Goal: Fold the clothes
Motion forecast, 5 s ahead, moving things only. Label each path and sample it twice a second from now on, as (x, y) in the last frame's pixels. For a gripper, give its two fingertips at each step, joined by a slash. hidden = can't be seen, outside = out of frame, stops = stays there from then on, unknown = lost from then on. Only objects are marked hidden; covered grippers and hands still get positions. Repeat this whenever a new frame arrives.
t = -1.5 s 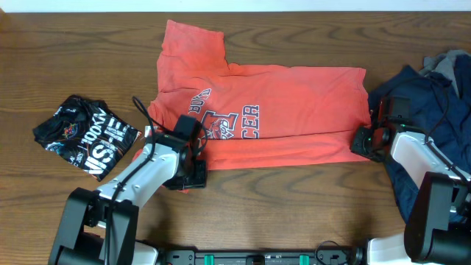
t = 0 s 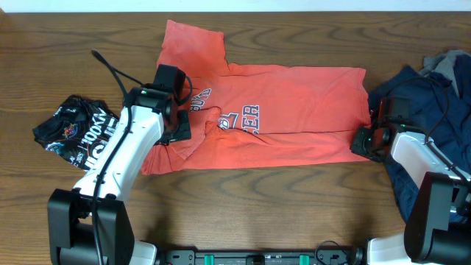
robot's left gripper: (161, 137)/(181, 134) (164, 163)/(182, 159) stops
robot's right gripper: (355, 146)/(364, 149) (354, 140)/(362, 143) (347, 131)/(356, 134) (355, 119)/(355, 119) (351, 120)/(356, 126) (356, 123)/(356, 123) (365, 111)/(366, 112) (356, 114)/(365, 125) (358, 116)/(360, 120) (373, 116)/(373, 116) (373, 112)/(377, 119)

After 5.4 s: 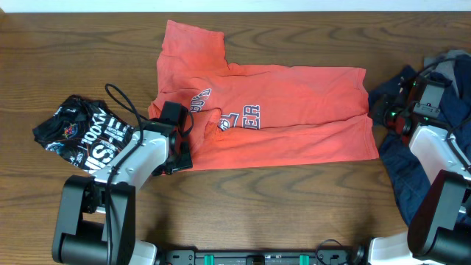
red printed t-shirt: (255, 108) (255, 108) (255, 108) (255, 108) (255, 108) (255, 108) (259, 111) (261, 113) (261, 114) (260, 119) (259, 129)
navy blue garment: (430, 146) (430, 146) (432, 148) (438, 151) stops
grey garment: (446, 68) (446, 68) (448, 68) (455, 70) stops
robot's left gripper: (163, 168)/(182, 164) (163, 168)/(183, 164) (163, 168)/(183, 164) (163, 168)/(183, 165) (165, 165)/(184, 161) (162, 170)/(181, 166) (156, 185)/(176, 180) (152, 173)/(173, 166) (156, 170)/(163, 167) (140, 184)/(141, 184) (145, 196)/(148, 195)
robot's right gripper: (376, 107)/(376, 107) (377, 111)/(377, 111) (415, 120)/(415, 120) (409, 104)/(414, 108) (348, 133)/(359, 137) (359, 148)/(365, 151) (374, 163)/(374, 163) (377, 164)/(377, 164) (377, 164)/(377, 164) (380, 170)/(380, 170) (382, 179)/(382, 179)

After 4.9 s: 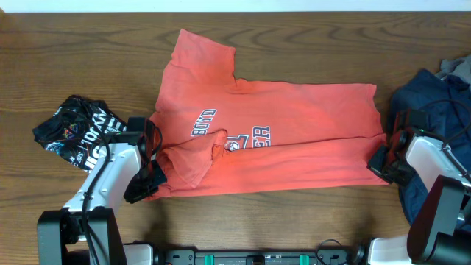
red printed t-shirt: (259, 129) (259, 130) (259, 130) (259, 130) (259, 131) (259, 133) (260, 134) (261, 141) (259, 156) (258, 165) (259, 166)
robot's left gripper: (145, 196)/(146, 195) (131, 154)/(163, 140) (146, 94)/(178, 87) (158, 63)/(186, 59) (186, 66)/(187, 66) (187, 88)/(189, 88) (188, 93)/(189, 93) (180, 100)/(181, 99) (168, 135)/(168, 134) (159, 151)/(160, 151) (160, 175)/(163, 174)
robot's right gripper: (383, 177)/(383, 177) (378, 141)/(399, 155) (368, 131)/(389, 142) (367, 132)/(389, 143) (368, 116)/(390, 126) (349, 91)/(378, 99) (360, 89)/(363, 90) (374, 97)/(374, 97) (382, 138)/(382, 138) (388, 144)/(388, 144) (388, 150)/(392, 152)

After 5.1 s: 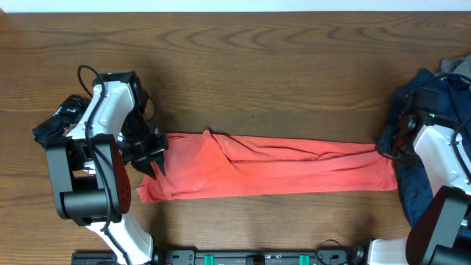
red printed t-shirt: (259, 166) (259, 166) (259, 166) (259, 166) (259, 166) (259, 167) (259, 167) (259, 166) (259, 167) (263, 169) (247, 169)
robot's left gripper: (156, 179)/(164, 176) (163, 169)/(172, 165) (199, 138)/(216, 134) (198, 134)/(209, 132) (210, 141)/(211, 141) (228, 155)/(228, 155) (203, 153)/(222, 151) (191, 145)/(210, 141) (190, 148)/(209, 144) (187, 148)/(207, 144) (185, 148)/(207, 144)
robot's right gripper: (389, 153)/(394, 155) (384, 157)/(400, 165) (380, 158)/(396, 166) (380, 158)/(396, 166) (380, 157)/(396, 166) (380, 157)/(396, 165) (377, 156)/(399, 166) (371, 162)/(393, 171) (377, 164)/(377, 164) (385, 157)/(385, 158) (338, 160)/(338, 160)

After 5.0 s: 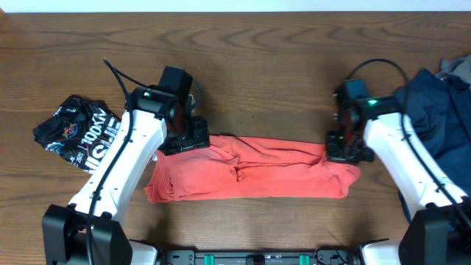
robot's right gripper: (338, 160)/(338, 160) (297, 160)/(299, 160) (269, 159)/(277, 159) (278, 164)/(296, 161) (278, 169)/(295, 166) (243, 180)/(250, 176) (260, 163)/(267, 158) (257, 164)/(270, 158) (255, 160)/(255, 160) (257, 155)/(266, 153) (254, 156)/(265, 153)

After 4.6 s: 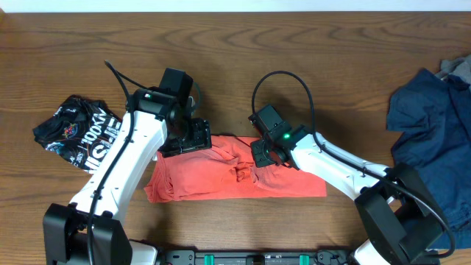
red printed t-shirt: (238, 169) (238, 168) (238, 168) (238, 167) (238, 167) (237, 167) (236, 167) (236, 167) (235, 167) (234, 168) (228, 172)
robot's right gripper: (258, 154)/(266, 152) (251, 157)/(262, 154) (260, 155)/(260, 155) (263, 148)/(265, 148) (266, 153)/(269, 152) (258, 143)/(258, 143) (250, 153)/(258, 150) (263, 136)/(272, 133) (249, 173)/(252, 172) (249, 181)/(249, 181) (239, 184)/(239, 184)

